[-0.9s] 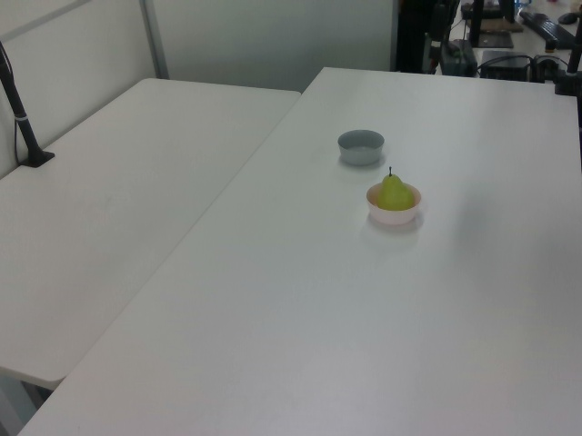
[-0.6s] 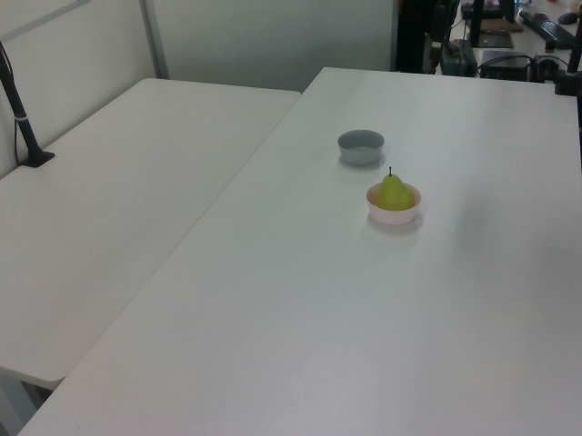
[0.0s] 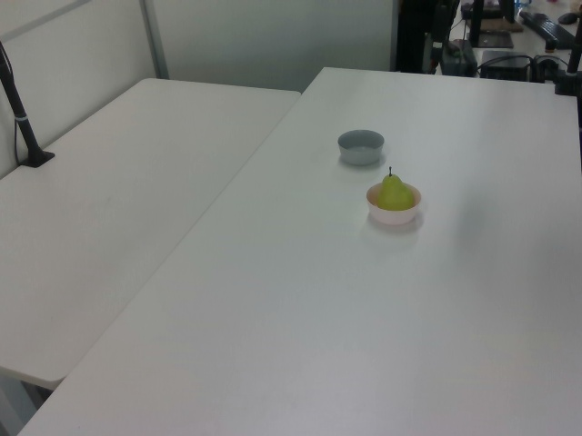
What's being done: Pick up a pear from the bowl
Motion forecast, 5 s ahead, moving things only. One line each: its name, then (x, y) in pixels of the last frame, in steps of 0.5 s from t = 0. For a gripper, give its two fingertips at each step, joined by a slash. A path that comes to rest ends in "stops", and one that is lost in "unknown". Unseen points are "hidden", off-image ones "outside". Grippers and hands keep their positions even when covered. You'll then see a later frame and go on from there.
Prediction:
green pear: (395, 194) (395, 194) (395, 194) (395, 194) (395, 194) (395, 194) (394, 182) (406, 140) (427, 94) (457, 65) (481, 73)
gripper: (442, 45)/(436, 60) (444, 56)/(456, 71) (419, 109)/(427, 126) (399, 154)/(404, 174) (392, 181)/(397, 199) (391, 187)/(394, 199) (391, 172)/(393, 184) (403, 130)/(405, 141) (423, 85)/(423, 94) (456, 56)/(459, 64) (479, 64)/(482, 72)

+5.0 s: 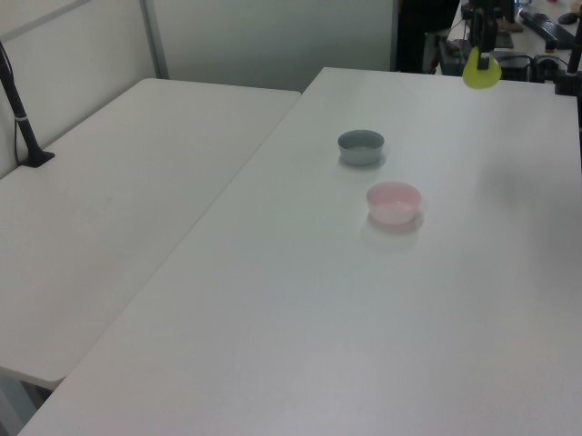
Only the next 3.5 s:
green pear: (482, 70) (474, 100) (464, 131) (457, 140) stops
gripper: (479, 63)/(482, 70) (474, 93)/(475, 103) (463, 121)/(462, 131) (457, 131)/(455, 142) (459, 120)/(456, 136) (465, 79)/(457, 93) (479, 44)/(467, 56) (469, 38)/(461, 51)

